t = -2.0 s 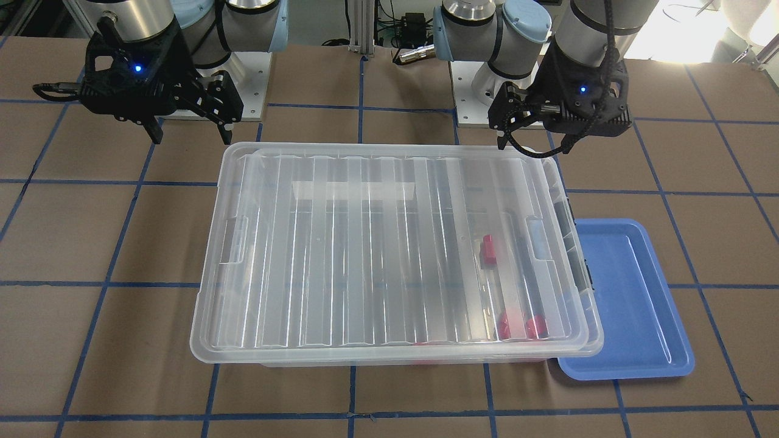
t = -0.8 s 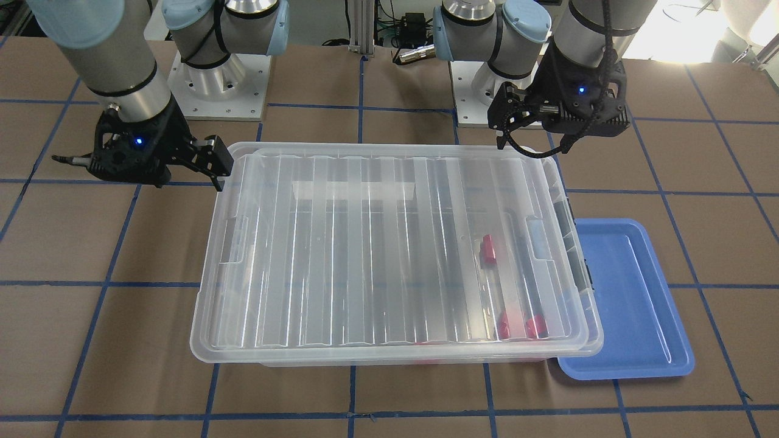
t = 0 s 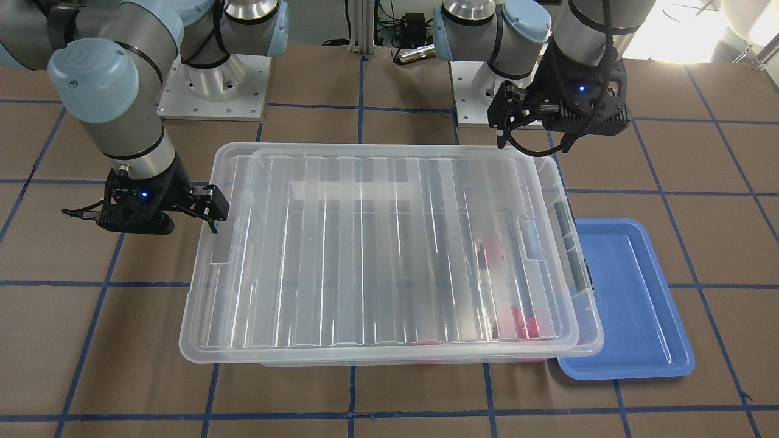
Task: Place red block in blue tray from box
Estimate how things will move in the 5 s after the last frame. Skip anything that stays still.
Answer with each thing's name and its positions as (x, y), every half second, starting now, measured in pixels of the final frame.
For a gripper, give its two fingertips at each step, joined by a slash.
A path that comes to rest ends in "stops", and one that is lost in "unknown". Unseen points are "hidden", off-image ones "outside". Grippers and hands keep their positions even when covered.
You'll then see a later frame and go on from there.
clear plastic box lid: (379, 249) (336, 248) (293, 247) (269, 247) stops
robot's left gripper: (559, 149)/(501, 145) (559, 149)/(501, 145) (559, 151)/(501, 147) (558, 152)/(500, 148) (549, 182)/(494, 177) (532, 231)/(482, 222) (524, 235)/(478, 227) (523, 231)/(480, 229) (515, 232)/(474, 233) (511, 238)/(471, 238) (508, 240)/(469, 241)
robot's right gripper: (214, 227)/(162, 225) (161, 229)/(105, 224) (120, 226)/(61, 219) (110, 225)/(51, 218) (121, 202)/(59, 198) (169, 161)/(103, 159) (175, 157)/(110, 153) (174, 153)/(109, 149) stops

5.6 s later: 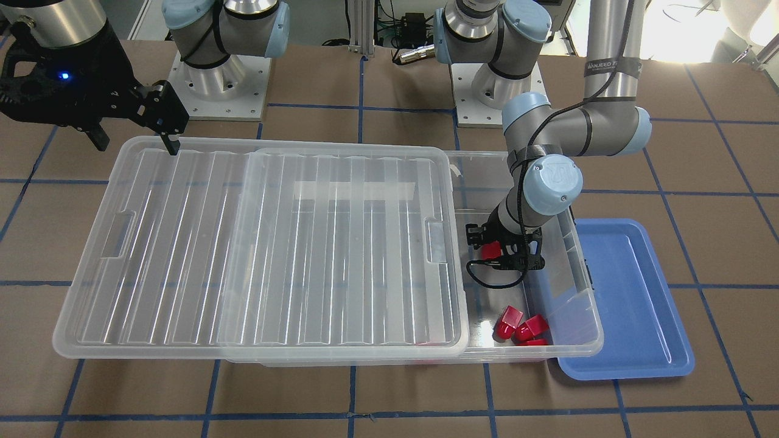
clear plastic box lid: (268, 247) (268, 247) (268, 247) (268, 247) (268, 247) (268, 247) (268, 247) (274, 247) (285, 248) (296, 249) (316, 249)
red block: (491, 249) (499, 247) (518, 242) (578, 242) (625, 251) (625, 274) (620, 287) stops
robot's left gripper: (498, 245)/(474, 245) (499, 248)/(484, 248) (518, 239)/(501, 239) (574, 229)/(556, 229) (640, 244)/(623, 242) (635, 269)/(620, 268) (621, 281)/(607, 280) (644, 274)/(608, 270) (653, 239)/(606, 234) (606, 203)/(553, 199) (554, 182)/(497, 176)
robot's right gripper: (174, 151)/(108, 146) (174, 150)/(109, 146) (174, 151)/(109, 147) (174, 151)/(109, 147) (168, 151)/(102, 147) (93, 154)/(23, 151) (22, 165)/outside (30, 200)/outside (64, 230)/(7, 229) (100, 236)/(47, 234) (142, 242)/(88, 240)

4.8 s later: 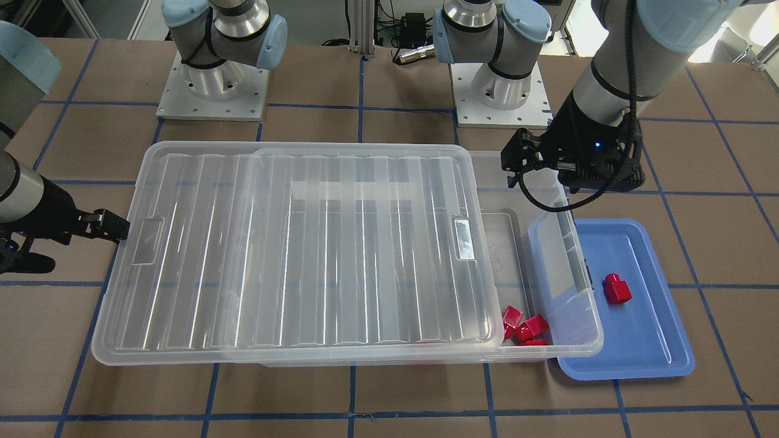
clear plastic box lid: (302, 249) (333, 249) (363, 249) (380, 249) stops
robot's left gripper: (569, 190)/(513, 184) (550, 176)/(492, 170) (549, 171)/(491, 165) (557, 158)/(499, 153) stops
robot's right gripper: (123, 240)/(70, 239) (169, 243)/(114, 240) (193, 244)/(139, 240) (184, 251)/(126, 246) (204, 209)/(139, 202) (227, 185)/(161, 177) stops

